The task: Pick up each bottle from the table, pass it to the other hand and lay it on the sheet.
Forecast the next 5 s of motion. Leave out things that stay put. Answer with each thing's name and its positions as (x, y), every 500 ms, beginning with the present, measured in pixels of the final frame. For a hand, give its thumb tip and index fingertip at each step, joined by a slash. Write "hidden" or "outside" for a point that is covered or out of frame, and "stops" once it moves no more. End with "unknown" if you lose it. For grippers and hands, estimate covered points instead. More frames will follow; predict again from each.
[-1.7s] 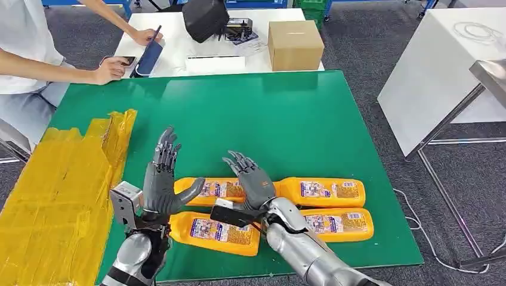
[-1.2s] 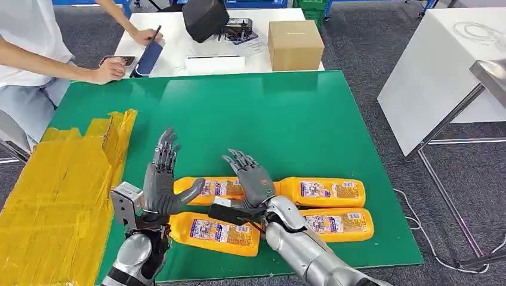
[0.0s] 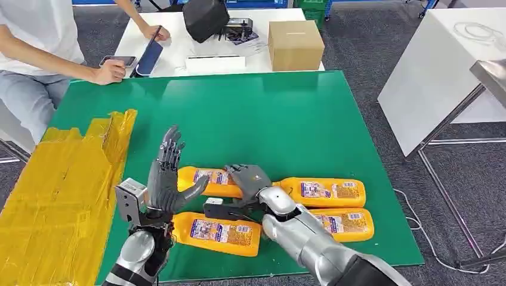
orange detergent bottle: (214, 183) (216, 162) (218, 148) (208, 149) (190, 159) (180, 161) (176, 159) (161, 158) (158, 154) (116, 163) (99, 180)
left robot hand: (206, 177)/(176, 126) (210, 181)/(182, 130) (216, 184)/(191, 133) (218, 183)/(189, 136) (215, 181)/(193, 130) (211, 179)/(195, 135) (209, 178)/(194, 138) (189, 165)/(164, 127) (164, 170)/(160, 126) (124, 178)/(126, 141) (110, 193)/(109, 161)
right robot hand: (229, 201)/(225, 167) (229, 191)/(232, 155) (227, 187)/(238, 150) (222, 192)/(234, 149) (211, 198)/(219, 154) (204, 198)/(208, 154) (201, 200)/(202, 151) (201, 198)/(228, 136) (215, 197)/(259, 129) (232, 195)/(283, 126) (236, 193)/(283, 126)

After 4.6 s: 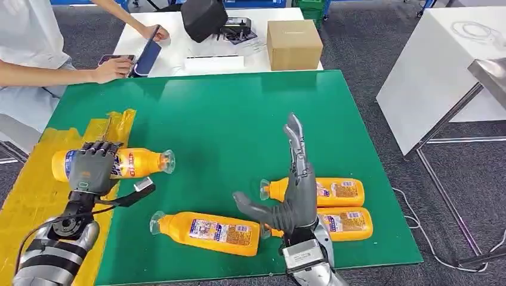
orange detergent bottle: (109, 164) (98, 182) (96, 186) (96, 186) (99, 189) (104, 195) (109, 201) (104, 208) (99, 215) (92, 198) (89, 103)
orange detergent bottle: (209, 233) (209, 233) (208, 233) (207, 232) (206, 231) (206, 231) (207, 231) (206, 232) (205, 233) (205, 229) (205, 222)
left robot hand: (118, 179)/(120, 144) (109, 195)/(108, 164) (105, 201)/(105, 165) (105, 202)/(105, 162) (103, 199)/(95, 156) (99, 193)/(74, 146) (95, 188)/(53, 135) (106, 184)/(71, 132) (116, 181)/(89, 129) (125, 180)/(102, 128) (128, 186)/(105, 132)
right robot hand: (235, 194)/(286, 126) (236, 193)/(282, 126) (237, 192)/(281, 126) (237, 192)/(278, 126) (231, 197)/(262, 134) (222, 211)/(232, 151) (213, 224)/(202, 169) (217, 237)/(199, 186) (220, 249)/(195, 203) (227, 251)/(197, 215) (229, 239)/(204, 202)
human hand on the left: (123, 60)/(132, 61) (123, 59)/(133, 60) (121, 59)/(131, 59) (120, 59)/(129, 60) (119, 60)/(128, 61) (119, 60)/(129, 61) (119, 59)/(130, 61) (100, 116)/(105, 127) (81, 172)/(80, 193) (69, 189)/(67, 213) (86, 113)/(94, 129)

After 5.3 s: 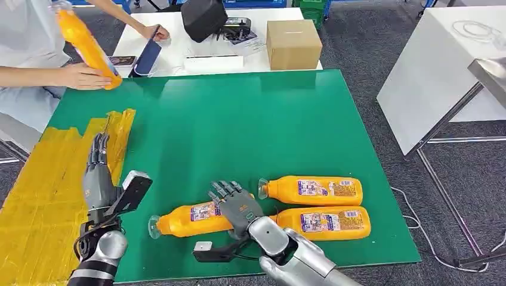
orange detergent bottle: (88, 46) (110, 64) stops
orange detergent bottle: (206, 217) (206, 213) (206, 197) (205, 180) (202, 178) (216, 160) (252, 134) (236, 138) (195, 160) (180, 170) (177, 173)
left robot hand: (130, 190)/(107, 134) (140, 187)/(114, 134) (149, 177)/(111, 129) (155, 166)/(103, 124) (151, 160)/(93, 122) (170, 184)/(152, 139) (195, 208)/(199, 155) (202, 210)/(202, 156) (203, 204)/(200, 153) (203, 200)/(200, 152) (201, 199)/(199, 152)
right robot hand: (230, 232)/(209, 194) (232, 226)/(217, 192) (231, 214)/(224, 179) (229, 204)/(229, 165) (227, 203)/(228, 163) (238, 191)/(246, 152) (260, 170)/(278, 138) (246, 176)/(261, 142) (217, 195)/(225, 155) (206, 205)/(211, 164) (201, 210)/(205, 169)
human hand on the left: (96, 67)/(111, 79) (99, 66)/(108, 76) (97, 61)/(105, 70) stops

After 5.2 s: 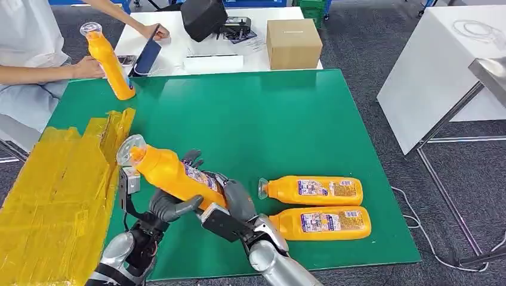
orange detergent bottle: (176, 174) (176, 173) (176, 172) (176, 170) (149, 161) (95, 161) (76, 177) (57, 193) (72, 200) (86, 199) (89, 195)
left robot hand: (201, 198)/(198, 152) (202, 196)/(195, 161) (203, 194)/(194, 164) (204, 193)/(195, 163) (180, 173)/(165, 147) (127, 165)/(99, 142) (96, 188)/(81, 159) (66, 210)/(62, 177) (80, 217)/(79, 183) (94, 215)/(93, 181) (101, 210)/(100, 174)
right robot hand: (199, 212)/(203, 171) (198, 211)/(200, 170) (197, 210)/(198, 168) (196, 210)/(196, 167) (201, 215)/(217, 160) (219, 207)/(246, 145) (236, 205)/(268, 145) (254, 203)/(290, 144) (251, 202)/(287, 142) (247, 201)/(281, 141) (245, 201)/(278, 141)

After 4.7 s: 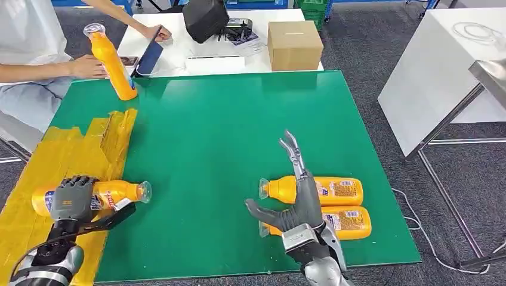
orange detergent bottle: (315, 190) (315, 190) (315, 190) (315, 190) (315, 190) (315, 190) (316, 189) (317, 187) (318, 185) (316, 180) (311, 163)
left robot hand: (96, 213)/(96, 179) (104, 209)/(102, 171) (111, 205)/(107, 163) (127, 194)/(99, 153) (143, 190)/(102, 147) (161, 198)/(122, 148) (167, 199)/(131, 148) (171, 198)/(136, 149) (175, 198)/(141, 149) (178, 198)/(144, 150) (192, 205)/(166, 152)
right robot hand: (246, 201)/(280, 141) (245, 201)/(277, 141) (244, 201)/(274, 141) (246, 201)/(276, 142) (258, 200)/(283, 145) (285, 200)/(296, 151) (297, 200)/(306, 154) (306, 201)/(314, 157) (315, 201)/(323, 160) (318, 198)/(322, 165) (313, 184)/(322, 152)
human hand on the left: (98, 59)/(107, 67) (98, 59)/(107, 68) (98, 59)/(108, 68) (98, 59)/(108, 68) (98, 59)/(108, 68) (98, 59)/(108, 68) (98, 59)/(108, 68) (98, 58)/(108, 67) (98, 57)/(108, 67) (97, 54)/(105, 65) (87, 90)/(89, 106)

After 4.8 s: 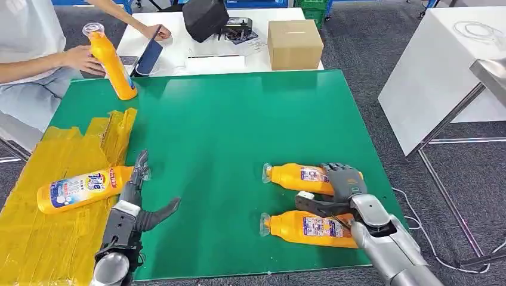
orange detergent bottle: (91, 188) (90, 189) (49, 186) (70, 94) (79, 72) stops
orange detergent bottle: (315, 179) (305, 139) (283, 134) (242, 153) (206, 177) (199, 180) (188, 177) (172, 171) (132, 161) (94, 170) (90, 185)
left robot hand: (179, 199)/(146, 151) (212, 214)/(196, 153) (227, 217)/(215, 149) (227, 208)/(212, 145) (225, 201)/(216, 140) (220, 198)/(209, 142) (209, 190)/(195, 150) (199, 177)/(179, 145) (158, 175)/(158, 139) (123, 181)/(128, 150) (118, 196)/(121, 163)
right robot hand: (318, 197)/(322, 165) (305, 165)/(322, 132) (283, 164)/(304, 132) (242, 185)/(262, 153) (219, 213)/(228, 171) (210, 215)/(218, 173) (200, 210)/(207, 170) (209, 206)/(228, 152) (235, 195)/(274, 134) (253, 188)/(303, 126) (255, 189)/(302, 127)
human hand on the left: (95, 48)/(102, 61) (76, 154)/(69, 174) (47, 158)/(31, 177) (79, 104)/(86, 115) (79, 81)/(89, 97) (96, 58)/(104, 67) (87, 58)/(96, 66) (74, 70)/(83, 79) (71, 79)/(79, 88) stops
human hand on the right: (157, 39)/(170, 35) (157, 39)/(170, 35) (157, 39)/(170, 35) (158, 38)/(171, 34) (158, 38)/(171, 34) (158, 38)/(171, 34) (158, 38)/(171, 34) (157, 39)/(170, 35) (155, 39)/(168, 35) (136, 42)/(147, 37) (146, 37)/(154, 30)

